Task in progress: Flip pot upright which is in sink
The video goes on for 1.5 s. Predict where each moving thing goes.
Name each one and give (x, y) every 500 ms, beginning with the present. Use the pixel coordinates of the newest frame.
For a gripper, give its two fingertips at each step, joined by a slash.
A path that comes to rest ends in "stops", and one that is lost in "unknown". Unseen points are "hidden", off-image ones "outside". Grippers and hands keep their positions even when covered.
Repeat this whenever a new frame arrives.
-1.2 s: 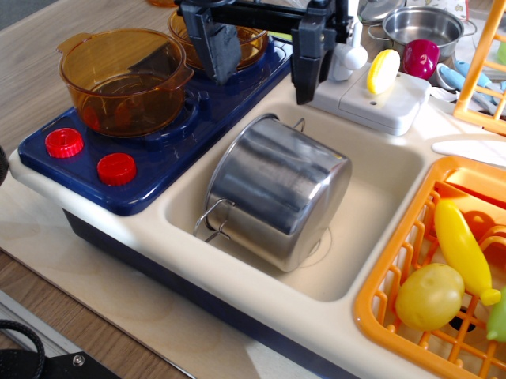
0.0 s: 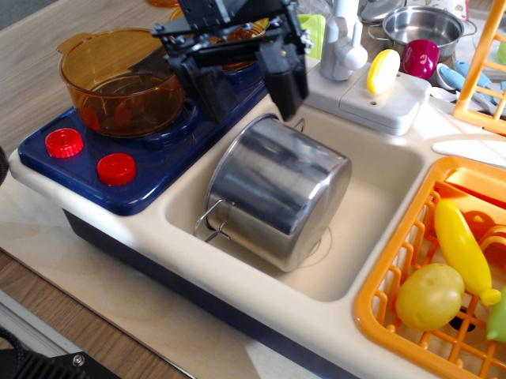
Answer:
stainless steel pot: (276, 193) (280, 194) (306, 194) (308, 204)
black robot gripper: (221, 122)/(289, 120) (242, 146)/(315, 137) (289, 155)/(376, 151) (349, 157)/(399, 160)

